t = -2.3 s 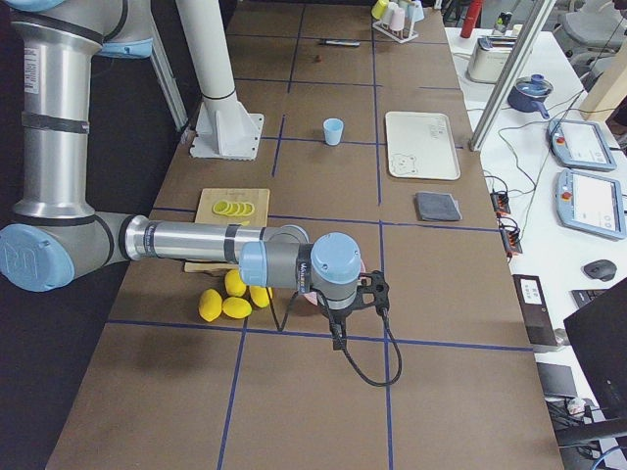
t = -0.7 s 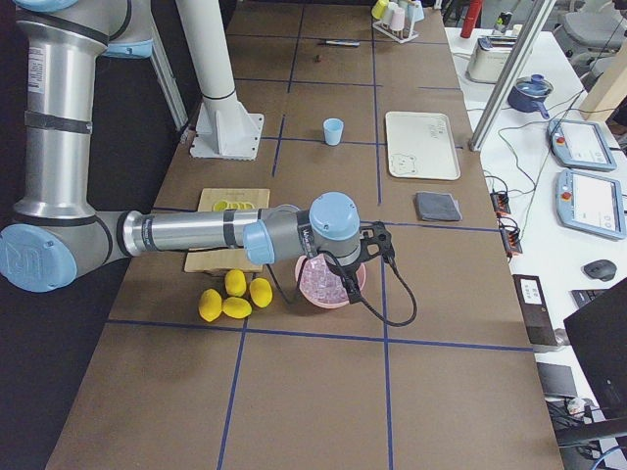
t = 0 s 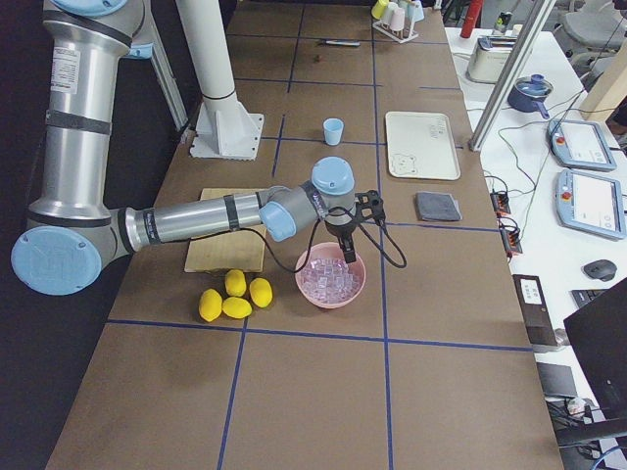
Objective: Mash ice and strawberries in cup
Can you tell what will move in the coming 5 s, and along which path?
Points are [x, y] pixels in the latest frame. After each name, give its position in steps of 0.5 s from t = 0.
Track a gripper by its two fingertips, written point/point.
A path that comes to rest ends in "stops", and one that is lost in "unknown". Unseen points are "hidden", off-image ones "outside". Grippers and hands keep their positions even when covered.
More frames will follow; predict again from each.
clear ice cube: [329, 278] [329, 278] [329, 278] [329, 278] [329, 278] [329, 278] [333, 265] [337, 250] [346, 227] [355, 188] [343, 141]
robot's right gripper: [342, 231]/[350, 259] [330, 233]/[335, 259] [326, 242]/[331, 266] [325, 249]/[330, 271] [324, 256]/[329, 275] [324, 259]/[329, 276] [325, 263]/[328, 274] [329, 255]/[331, 263] [347, 214]/[349, 222] [350, 178]/[353, 184] [341, 136]/[342, 141]

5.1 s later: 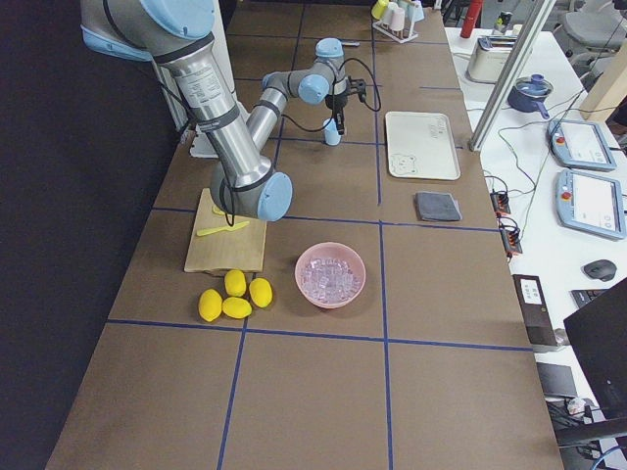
clear ice cube: [341, 134] [332, 121] hidden hidden hidden hidden hidden hidden hidden hidden hidden
robot's right gripper: [340, 130]/[341, 135] [332, 115]/[332, 120] [331, 114]/[331, 124] [336, 110]/[336, 125] [347, 134]/[350, 150] [350, 190]/[360, 210] [334, 235]/[345, 260] [329, 258]/[337, 284] [325, 266]/[331, 288] [320, 271]/[326, 292] [320, 276]/[324, 290]

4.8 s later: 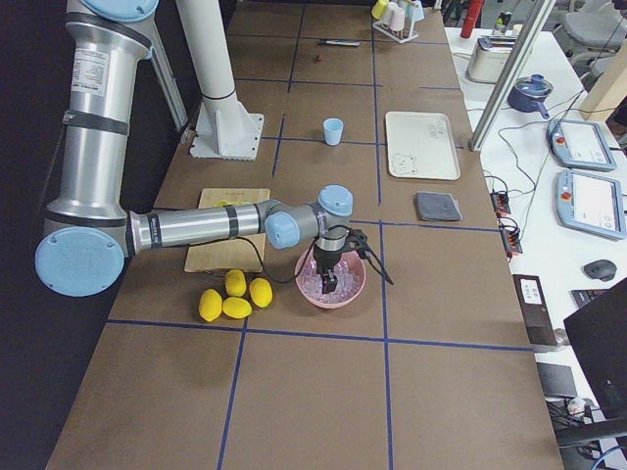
clear ice cube: [328, 291] [328, 288] [335, 270] [345, 226] [355, 174] [345, 140] [340, 133] [335, 128] [332, 125] hidden hidden
robot's right gripper: [320, 274]/[325, 293] [321, 280]/[323, 288] [327, 267]/[330, 275] [348, 220]/[350, 227] [352, 167]/[353, 173] [344, 131]/[344, 137] [338, 115]/[337, 121] [335, 118]/[335, 123] [335, 111]/[333, 125] [345, 111]/[343, 128] [354, 141]/[356, 160]

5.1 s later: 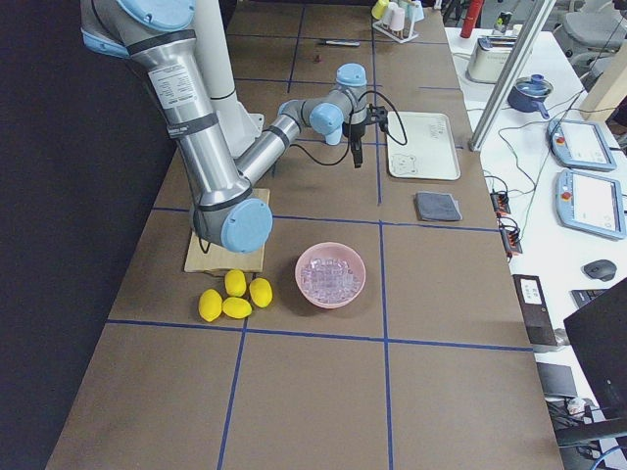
clear ice cube: [345, 286] [345, 286] [345, 286] [345, 286] [345, 286] [345, 286] [347, 278] [351, 266] [348, 217] [346, 167] [344, 123]
robot's right gripper: [354, 148]/[357, 166] [352, 201]/[360, 223] [339, 237]/[346, 260] [339, 255]/[344, 276] [341, 267]/[346, 286] [340, 270]/[344, 287] [340, 277]/[342, 284] [347, 259]/[348, 265] [364, 192]/[366, 198] [357, 146]/[357, 150] [344, 118]/[343, 122]

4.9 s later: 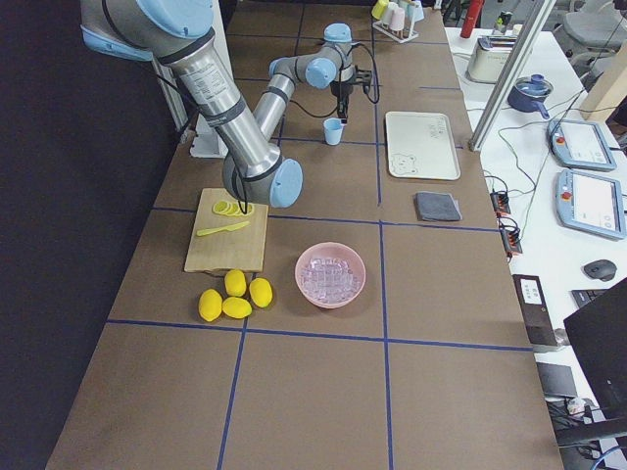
robot's left gripper: outside outside outside outside outside outside outside outside outside outside/[355, 1] [350, 17]/[345, 23]
robot's right gripper: [345, 120]/[345, 124] [337, 112]/[336, 116] [335, 114]/[333, 120] [335, 106]/[333, 121] [352, 108]/[351, 124] [364, 141]/[369, 158] [359, 192]/[369, 213] [332, 247]/[344, 276] [317, 278]/[324, 312] [318, 283]/[322, 317] [318, 282]/[321, 317]

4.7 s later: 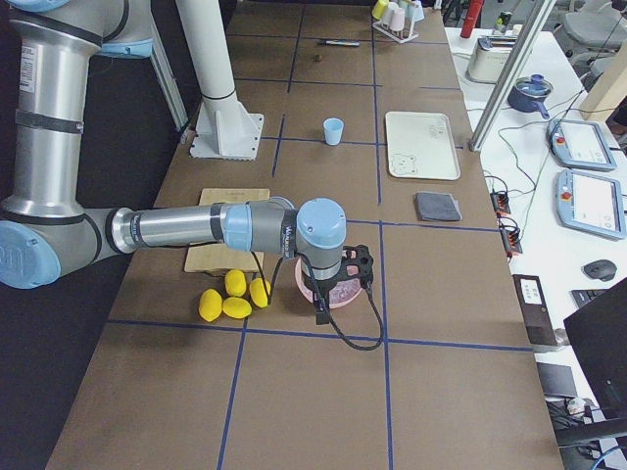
small red strawberry: [318, 59] [318, 59] [318, 59] [318, 59] [319, 58] [319, 58] [320, 57] [326, 61] [337, 68] [348, 76] [343, 91]
robot's left gripper: outside/[354, 6] [346, 24]/[342, 31] [334, 44]/[332, 52] [326, 52]/[324, 60] [323, 54]/[321, 63] [323, 57]/[321, 63] [323, 59]/[322, 62] [328, 60]/[327, 63] [339, 64]/[339, 68] [349, 78]/[349, 82] [343, 105]/[342, 110]

